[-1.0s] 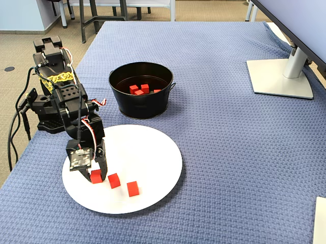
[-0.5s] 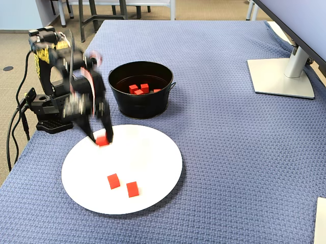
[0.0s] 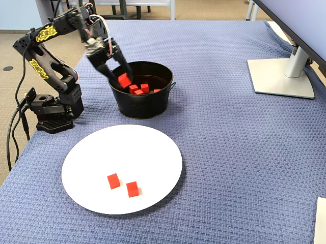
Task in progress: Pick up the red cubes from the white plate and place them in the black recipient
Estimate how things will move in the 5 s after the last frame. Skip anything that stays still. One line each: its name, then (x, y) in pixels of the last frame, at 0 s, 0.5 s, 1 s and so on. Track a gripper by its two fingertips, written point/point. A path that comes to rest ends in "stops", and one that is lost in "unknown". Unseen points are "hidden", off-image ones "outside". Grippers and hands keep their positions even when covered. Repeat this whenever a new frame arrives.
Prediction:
red cube: (124, 80) (132, 86) (140, 91) (143, 93) stops
red cube: (114, 181) (114, 181) (114, 181) (114, 181) (114, 181) (112, 181) (109, 182) (105, 153) (123, 79) hidden hidden
gripper: (124, 87)/(125, 86) (124, 73)/(142, 59) (114, 139)/(135, 128) (107, 167)/(126, 160) (104, 175)/(121, 171) (104, 186)/(120, 181) (106, 188)/(108, 187) (103, 156)/(105, 155) (123, 83)/(124, 82) (126, 78)/(144, 64) (120, 147)/(132, 141)

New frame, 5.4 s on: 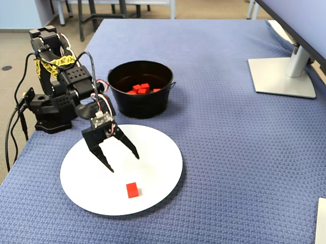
red cube: (143, 93) (143, 93) (143, 93) (143, 93) (143, 93) (143, 93) (144, 93) (150, 94) stops
red cube: (133, 189) (133, 189) (133, 189) (133, 189) (119, 175) (111, 120) (130, 79) hidden hidden hidden hidden
gripper: (117, 172)/(133, 164) (119, 186)/(135, 178) (125, 193)/(139, 186) (127, 196)/(137, 191) (125, 189)/(127, 187) (109, 122)/(111, 121) (129, 73)/(130, 72) (126, 73)/(140, 60) (108, 106)/(112, 105) (103, 119)/(106, 118) (106, 116)/(109, 115)

